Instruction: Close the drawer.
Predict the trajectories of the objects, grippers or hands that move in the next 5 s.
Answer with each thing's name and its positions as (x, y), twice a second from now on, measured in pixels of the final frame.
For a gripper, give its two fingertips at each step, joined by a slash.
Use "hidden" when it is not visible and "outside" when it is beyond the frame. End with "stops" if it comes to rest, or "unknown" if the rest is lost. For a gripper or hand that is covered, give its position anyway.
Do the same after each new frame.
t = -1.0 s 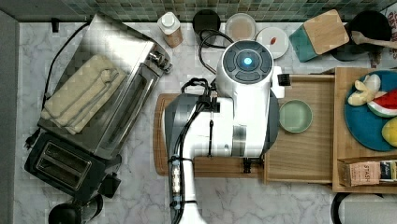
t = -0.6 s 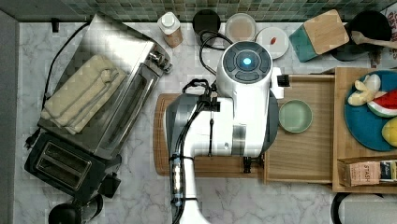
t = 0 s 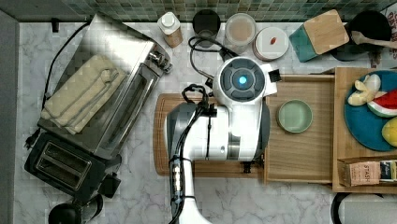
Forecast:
wooden drawer with black handle: (297, 128) (297, 128) (297, 128) (297, 128) (297, 128) (297, 128) (297, 128) (300, 128) (317, 128) (339, 129) (348, 129)
small green bowl: (295, 116) (295, 116) (295, 116) (295, 116) (295, 116) (295, 116) (295, 116) (299, 116) (316, 117) hidden hidden
gripper: (230, 97)/(224, 94) (219, 123)/(214, 121) (219, 130)/(214, 129) (217, 122)/(212, 122) (215, 116)/(210, 116) (218, 122)/(213, 122) (228, 125)/(224, 126) (244, 131)/(239, 131) (261, 131)/(257, 132) (284, 127)/(279, 128) (303, 129)/(298, 129)

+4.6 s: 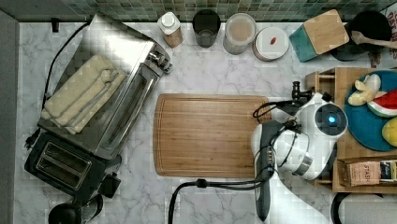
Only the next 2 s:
wooden drawer with black handle: (343, 129) (349, 129) (355, 129) (359, 129) (359, 129)
gripper: (290, 127)/(285, 128) (304, 129)/(300, 129) (308, 128)/(303, 129) stops

